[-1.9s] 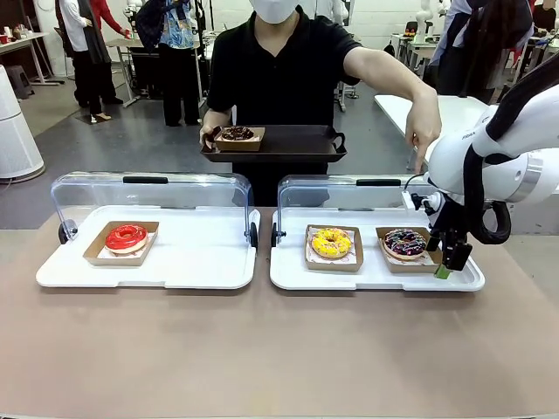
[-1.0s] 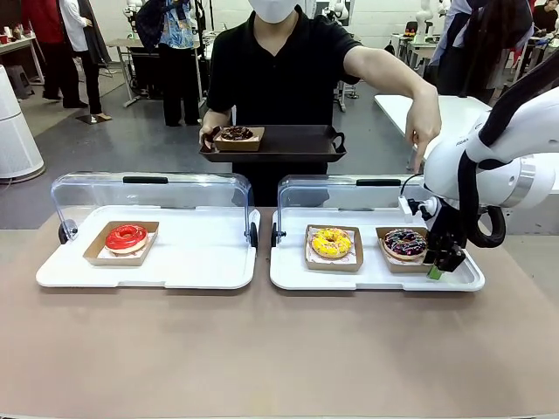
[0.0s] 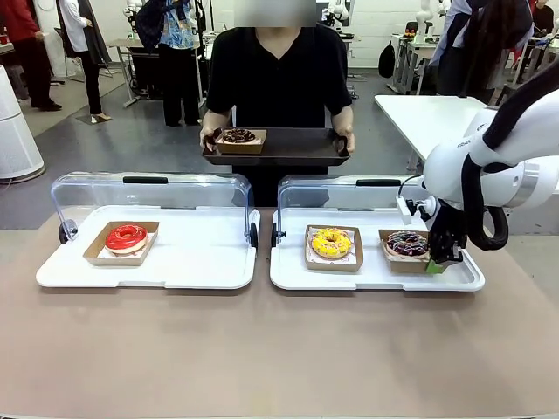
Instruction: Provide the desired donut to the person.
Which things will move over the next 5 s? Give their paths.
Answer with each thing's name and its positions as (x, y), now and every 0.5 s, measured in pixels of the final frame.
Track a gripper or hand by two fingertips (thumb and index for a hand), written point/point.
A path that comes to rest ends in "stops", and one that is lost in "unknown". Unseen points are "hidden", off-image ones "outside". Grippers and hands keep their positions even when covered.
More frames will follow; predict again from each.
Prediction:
chocolate donut with colorful sprinkles in paper box: (409, 250) (425, 224) (442, 198) (449, 179) (450, 165) (451, 151) (451, 151) (450, 149) (369, 109) (346, 122) (323, 135)
black serving tray with handles: (276, 147) (280, 146) (284, 145) (282, 147) (275, 151) (268, 155) stops
chocolate donut with tan topping in paper box: (241, 141) (245, 139) (249, 137) (245, 138) (235, 142) (225, 145) stops
human hand (person's right) on the left: (211, 134)/(208, 148) (215, 132)/(212, 147) (219, 129)/(217, 145) (214, 130)/(211, 146) (202, 133)/(198, 150) (190, 135)/(186, 155) stops
human hand (person's left) on the right: (341, 134)/(347, 152) (345, 134)/(350, 151) (349, 133)/(353, 150) (351, 134)/(354, 151) (351, 136)/(355, 154) (352, 138)/(356, 157) (353, 144)/(358, 162) (353, 144)/(358, 163) (354, 143)/(359, 162) (354, 141)/(358, 160) (354, 139)/(357, 158)
robot's right gripper: (432, 269)/(432, 270) (456, 271)/(457, 272) (481, 231)/(481, 231) (477, 168)/(477, 168) (473, 162)/(473, 162) (474, 161)/(474, 162) (473, 161)/(473, 162) (472, 159)/(472, 160) (390, 120)/(391, 120) (349, 136)/(349, 137) (338, 144)/(338, 144)

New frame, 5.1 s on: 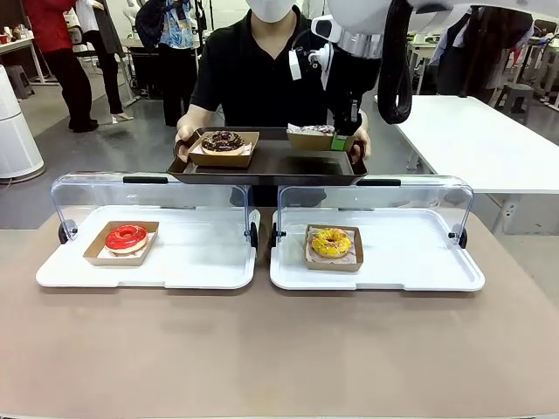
chocolate donut with colorful sprinkles in paper box: (319, 138) (315, 145) (311, 152) (310, 153) (312, 150) (315, 146) (336, 137) (371, 123) (405, 109) (414, 106) (432, 108)
black serving tray with handles: (267, 156) (267, 157) (266, 158) (267, 157) (271, 153) (274, 150) (302, 142) (347, 131) (391, 120) (413, 117) (437, 120)
chocolate donut with tan topping in paper box: (224, 148) (223, 148) (222, 149) (224, 148) (227, 145) (229, 142) (264, 137) (320, 129) (376, 121) (408, 120) (441, 124)
human hand (person's right) on the left: (186, 137)/(183, 157) (185, 138)/(182, 158) (183, 138)/(181, 159) (185, 137)/(183, 157) (189, 135)/(186, 155) (192, 133)/(190, 152) (231, 130)/(230, 147) (293, 126)/(293, 140) (355, 122)/(357, 134) (403, 125)/(405, 135) (445, 131)/(448, 139)
human hand (person's left) on the right: (354, 139)/(356, 158) (353, 140)/(356, 159) (352, 141)/(355, 160) (352, 139)/(355, 158) (351, 135)/(356, 154) (350, 132)/(356, 150) (357, 122)/(365, 138) (367, 110)/(379, 119) (377, 97)/(394, 101) (383, 96)/(399, 98) (396, 99)/(414, 101)
robot's right gripper: (338, 146)/(338, 147) (327, 155)/(329, 164) (328, 149)/(331, 164) (329, 142)/(333, 164) (345, 142)/(351, 163) (466, 132)/(484, 159) (520, 153)/(536, 180) (517, 156)/(532, 183) (518, 155)/(533, 183) (518, 155)/(533, 183) (512, 157)/(529, 184)

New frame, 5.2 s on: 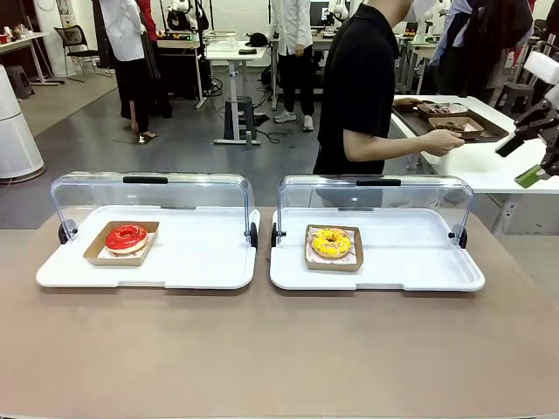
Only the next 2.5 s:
chocolate donut with colorful sprinkles in paper box: (442, 111) (464, 121) (476, 132) (475, 134) stops
black serving tray with handles: (448, 123) (467, 134) (483, 143) stops
chocolate donut with tan topping in paper box: (454, 127) (476, 139) (489, 148) (488, 151) stops
human hand (person's right) on the left: (460, 134)/(464, 142) (482, 148)/(486, 155) (501, 159)/(511, 168) (499, 161)/(508, 171) stops
human hand (person's left) on the right: (403, 101)/(423, 103) (429, 110)/(448, 119) (440, 120)/(458, 127) (438, 123)/(456, 129) stops
robot's right gripper: (502, 155)/(521, 183) (504, 152)/(517, 172) (509, 160)/(529, 182) stops

